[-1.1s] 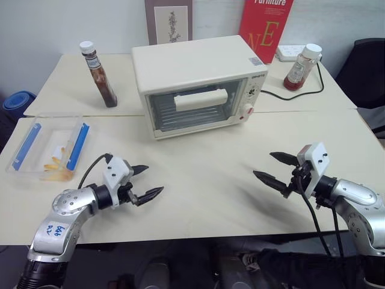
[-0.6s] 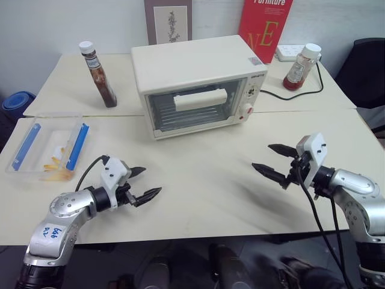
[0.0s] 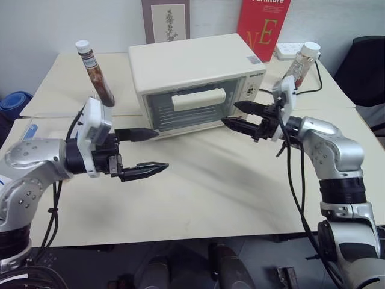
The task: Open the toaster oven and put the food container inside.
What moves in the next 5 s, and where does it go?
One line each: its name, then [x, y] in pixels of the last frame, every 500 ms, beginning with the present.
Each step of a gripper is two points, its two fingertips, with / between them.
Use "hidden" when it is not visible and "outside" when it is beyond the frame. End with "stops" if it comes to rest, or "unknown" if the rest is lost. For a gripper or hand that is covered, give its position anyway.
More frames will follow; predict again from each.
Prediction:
glass toaster oven door with white handle: [196, 107] [196, 108] [193, 125] [199, 136] [203, 147] [202, 153] stops
clear food container with blue clips: [48, 148] [48, 148] [38, 151] [44, 149] [48, 147] [48, 147] [48, 147] [48, 147] [49, 143] [50, 137] [87, 137]
left gripper: [159, 134]/[169, 164] [152, 117]/[164, 149] [164, 104]/[166, 110] [171, 129]/[172, 133] [156, 152]/[160, 157] [126, 169]/[135, 178] [63, 174]/[66, 175] [43, 159]/[46, 164] [39, 160]/[41, 165] [35, 158]/[37, 161] [61, 153]/[63, 157]
right gripper: [233, 104]/[221, 119] [218, 101]/[208, 119] [217, 126]/[209, 148] [244, 145]/[234, 168] [256, 145]/[249, 172] [244, 126]/[245, 159] [219, 123]/[226, 154] [220, 122]/[226, 153] [224, 120]/[228, 150] [229, 118]/[231, 147] [244, 128]/[243, 154]

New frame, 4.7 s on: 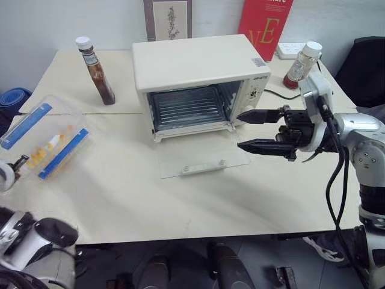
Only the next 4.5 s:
clear food container with blue clips: [45, 138] [115, 136] [188, 137] [199, 140] [209, 143] [218, 146] [210, 127] [202, 110] [192, 103] [192, 105]
left gripper: [23, 161]/[26, 164] [86, 148]/[87, 152] [153, 140]/[152, 144] [154, 143]/[154, 146] [155, 145]/[156, 148] [160, 163]/[162, 167] [178, 149]/[179, 152] [192, 134]/[192, 137] [180, 124]/[180, 126] [128, 147]/[134, 173]
right gripper: [236, 117]/[237, 144] [250, 135]/[247, 161] [265, 152]/[257, 175] [263, 158]/[256, 178] [260, 164]/[255, 180] [257, 178]/[255, 184] [242, 151]/[241, 155] [231, 124]/[229, 126] [236, 127]/[235, 129] [244, 179]/[243, 182]

